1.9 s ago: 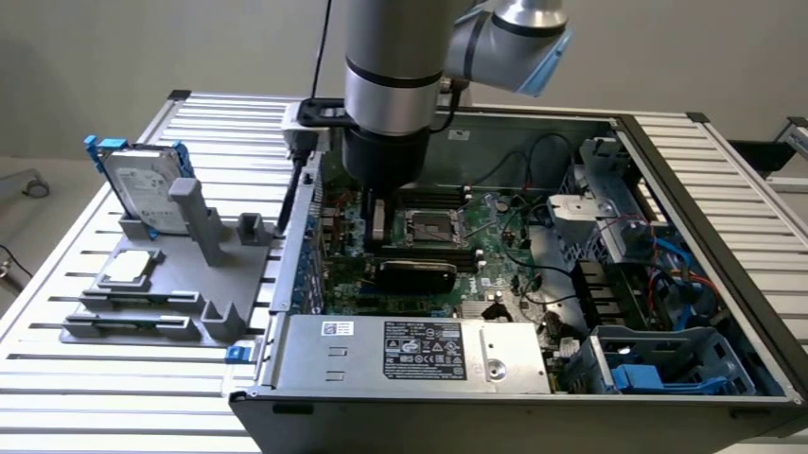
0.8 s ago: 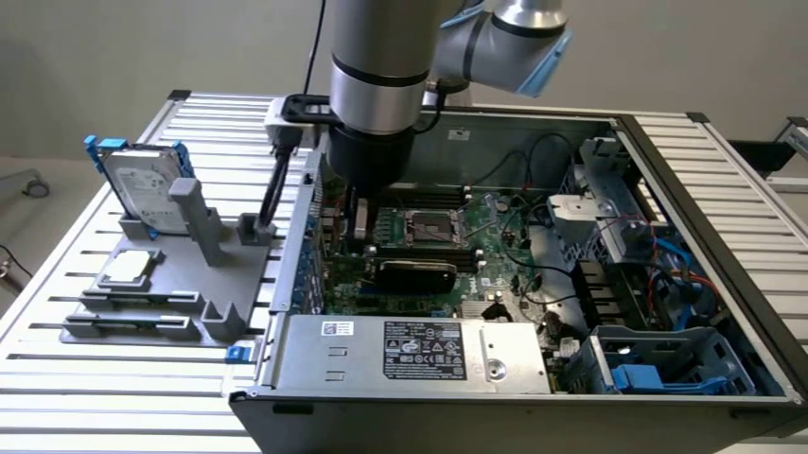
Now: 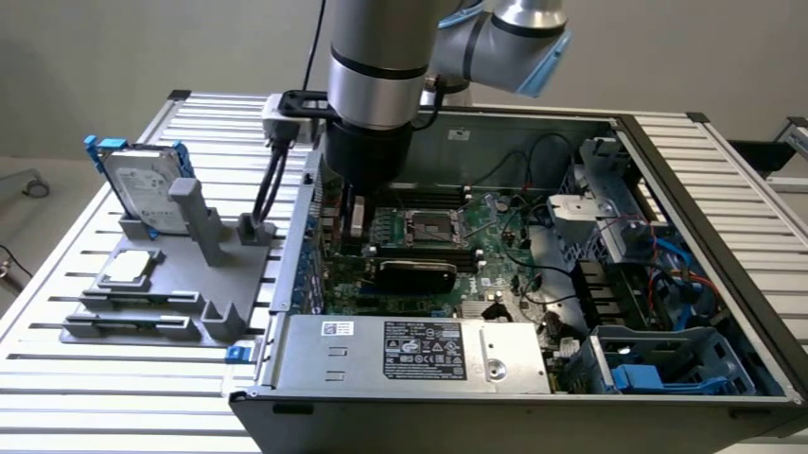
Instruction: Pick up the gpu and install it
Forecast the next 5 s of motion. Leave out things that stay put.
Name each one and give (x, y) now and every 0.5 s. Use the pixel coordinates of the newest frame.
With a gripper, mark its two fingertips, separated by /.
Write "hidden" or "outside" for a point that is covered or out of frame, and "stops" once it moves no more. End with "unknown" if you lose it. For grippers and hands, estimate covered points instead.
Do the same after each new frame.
gripper: (352, 250)/(352, 251) (350, 250)/(350, 251) (346, 250)/(346, 250) (343, 250)/(343, 250) (338, 249)/(338, 250) (335, 247)/(335, 248) (333, 247)/(333, 248) stops

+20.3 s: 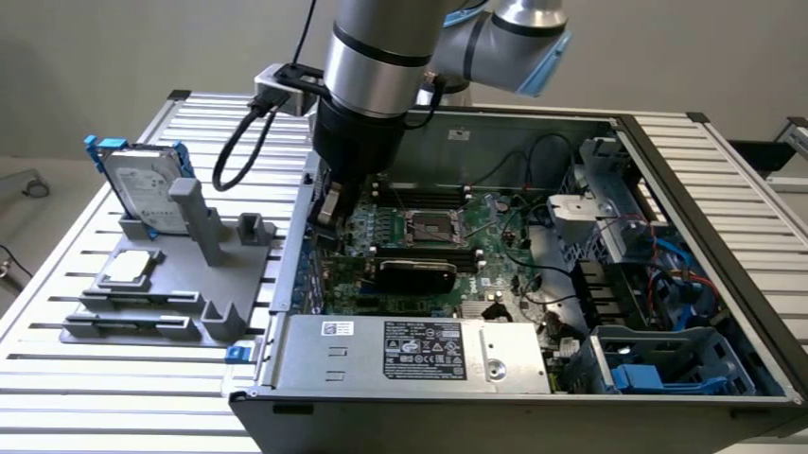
gripper: (329, 245)/(328, 245) (328, 244)/(328, 245) (327, 244)/(327, 244) (327, 244)/(327, 244) (327, 243)/(327, 244) (327, 244)/(327, 245) (327, 245)/(327, 246) (327, 245)/(327, 245) (330, 244)/(330, 244) (336, 244)/(335, 244) (349, 246)/(348, 246)

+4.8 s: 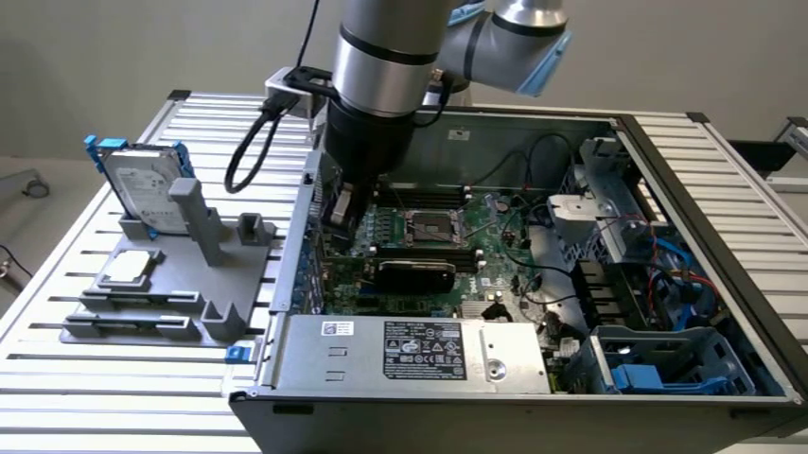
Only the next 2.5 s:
gripper: (343, 245)/(343, 245) (356, 246)/(356, 246) (366, 246)/(366, 247) (375, 246)/(375, 246) stops

